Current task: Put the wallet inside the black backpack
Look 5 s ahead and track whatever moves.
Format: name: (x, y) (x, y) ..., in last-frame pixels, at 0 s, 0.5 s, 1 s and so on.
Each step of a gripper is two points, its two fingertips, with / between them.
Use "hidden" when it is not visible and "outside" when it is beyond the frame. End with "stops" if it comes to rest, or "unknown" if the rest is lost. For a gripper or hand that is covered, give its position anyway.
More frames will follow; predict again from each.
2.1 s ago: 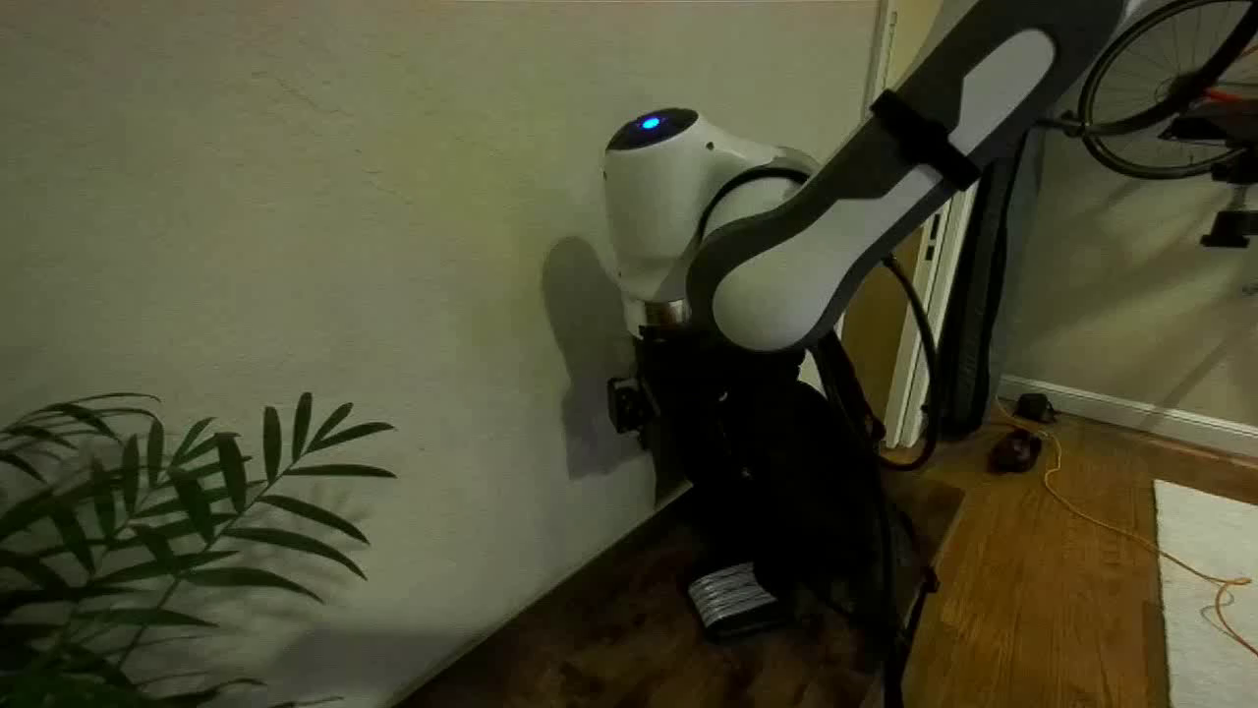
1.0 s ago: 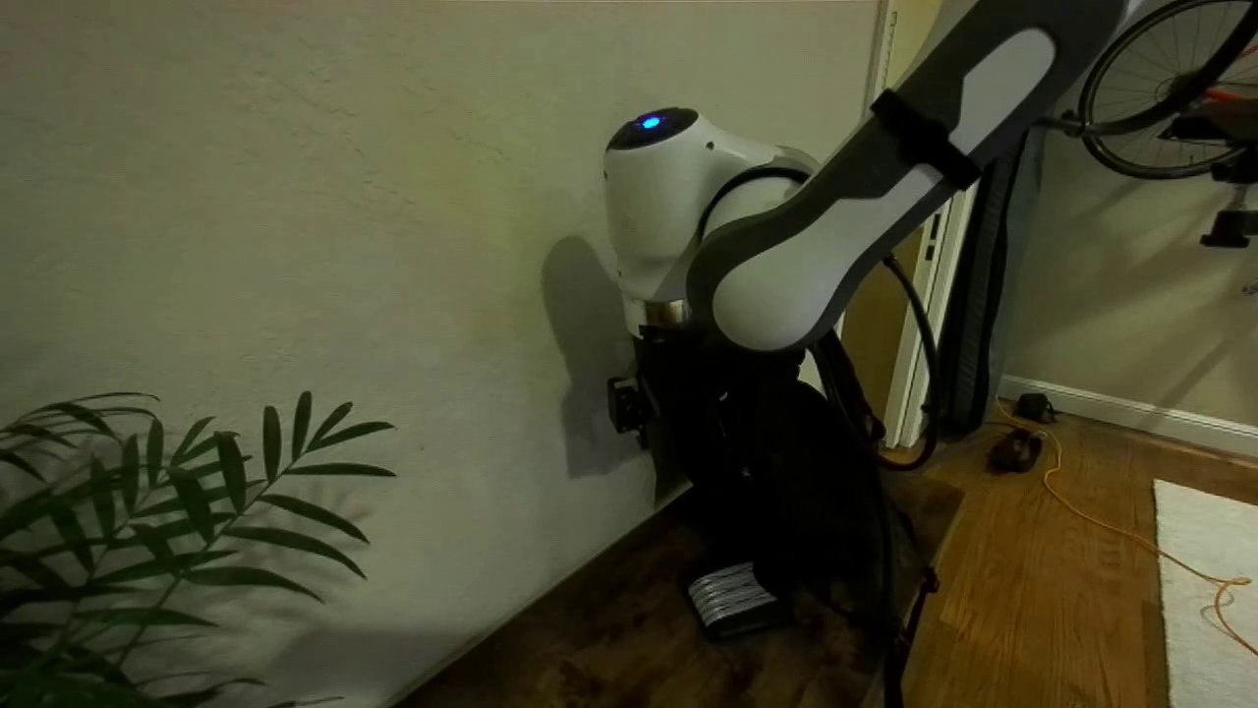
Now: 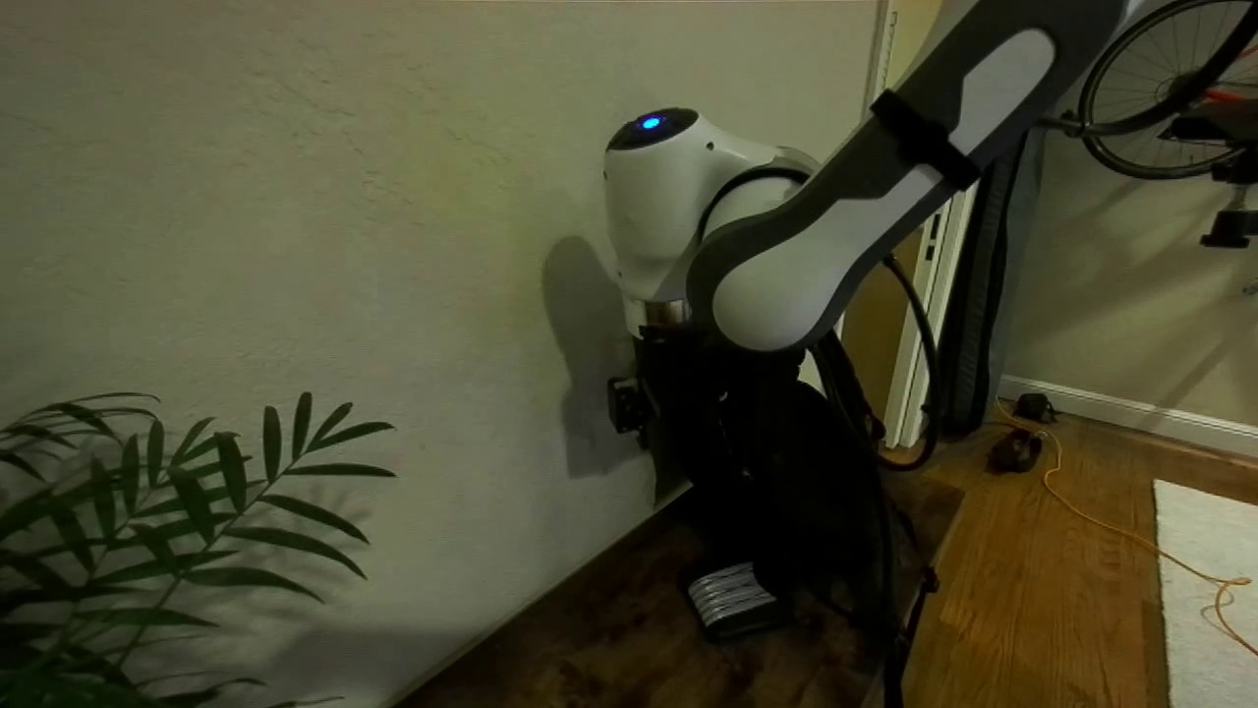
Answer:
gripper: (709, 413)/(644, 441) (709, 413)/(644, 441) (707, 414)/(643, 441) (707, 416)/(642, 445) (722, 415)/(658, 447) (726, 423)/(662, 459) (735, 438)/(670, 478) (752, 458)/(686, 501) (760, 474)/(696, 519) (756, 490)/(693, 537) (745, 502)/(684, 549)

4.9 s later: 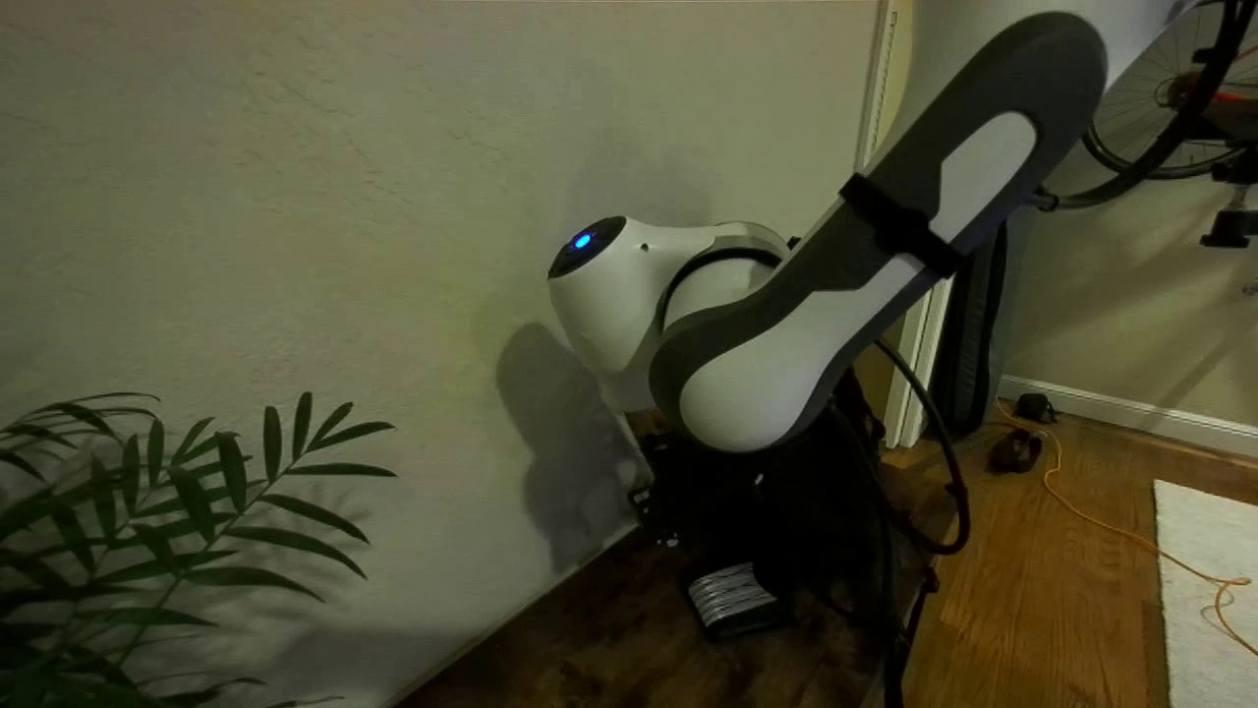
gripper: (749, 498)/(687, 545) (732, 519)/(670, 565) (726, 536)/(665, 583) (726, 548)/(667, 597) (733, 553)/(676, 604) (732, 556)/(678, 608) (737, 555)/(684, 608) (741, 556)/(690, 608) (738, 555)/(689, 608) (740, 563)/(691, 616) (746, 563)/(700, 618)

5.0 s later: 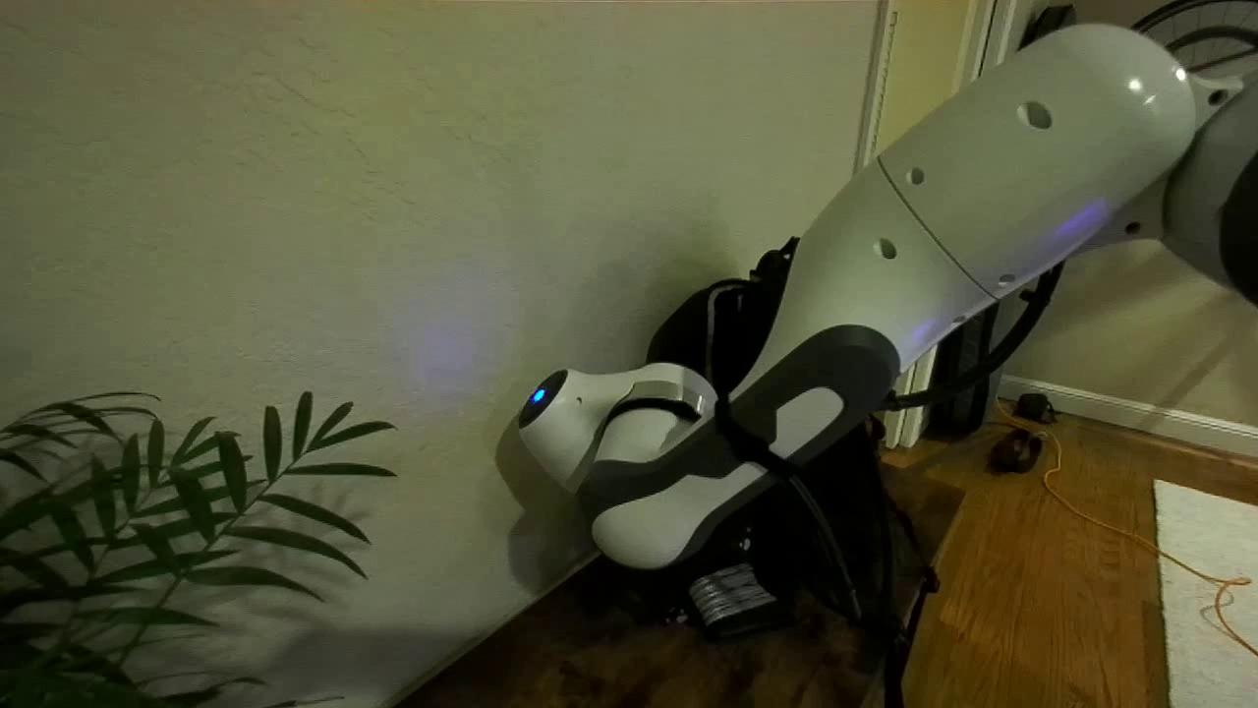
gripper: (746, 563)/(700, 618) (746, 556)/(700, 610) (744, 558)/(699, 613) (744, 560)/(699, 615) (743, 562)/(700, 614) (737, 573)/(707, 611) (731, 577)/(711, 602) (713, 569)/(709, 574) (721, 558)/(698, 584) (732, 552)/(689, 602) (740, 557)/(695, 610)

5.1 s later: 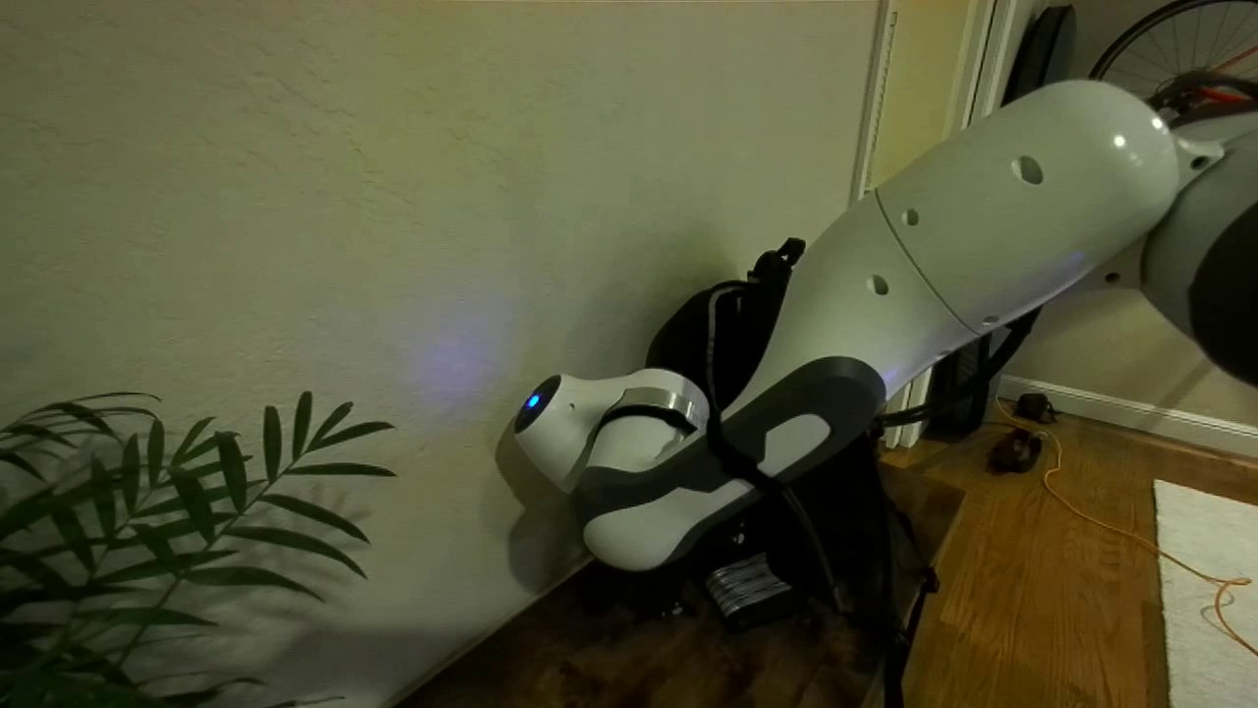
gripper: (741, 557)/(696, 610) (748, 554)/(704, 608) (752, 549)/(709, 602) (755, 551)/(711, 603) (757, 554)/(713, 606) (758, 553)/(714, 605) (759, 551)/(715, 602) (761, 547)/(716, 597) (762, 535)/(718, 585) stops

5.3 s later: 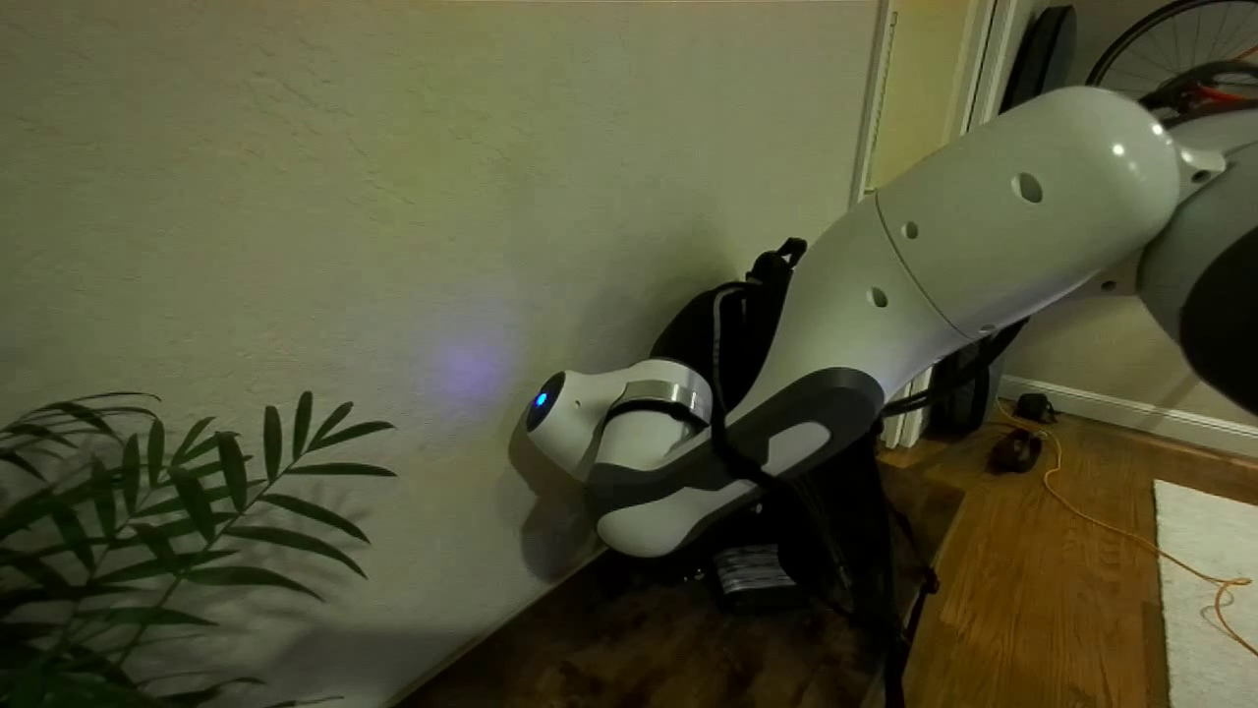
black accordion wallet: (755, 574) (755, 573) (757, 571) (759, 567) (770, 562) (775, 562) (759, 558) (743, 554) (720, 548) (708, 544) (710, 545)
gripper: (761, 523)/(718, 573) (761, 522)/(718, 572) (763, 520)/(718, 567) (764, 519)/(720, 563) (757, 530)/(735, 552) (749, 538)/(745, 542) (745, 537)/(742, 539) (716, 522)/(714, 525) (695, 516)/(692, 518) (685, 504)/(681, 505) (689, 503)/(685, 505)

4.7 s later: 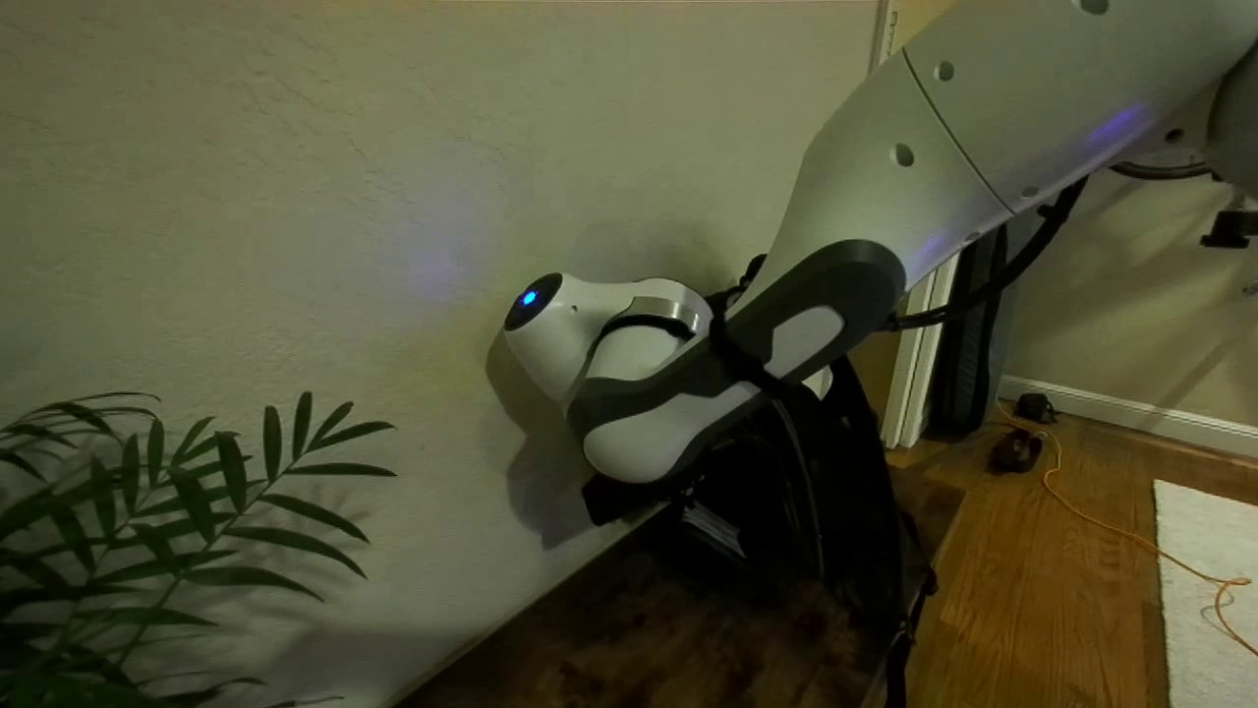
black accordion wallet: (706, 543) (712, 546) (718, 548) (726, 550) (738, 549) (750, 547) (744, 519) (742, 483) (742, 457) (742, 439) (751, 422)
gripper: (687, 503)/(683, 504) (690, 503)/(686, 504) (698, 500)/(694, 501) (718, 508)/(714, 509) (737, 508)/(733, 509) (740, 495)/(736, 496) (733, 466)/(729, 466) (734, 428)/(730, 428) (737, 402)/(732, 402) (738, 385)/(734, 385) (753, 360)/(749, 360)

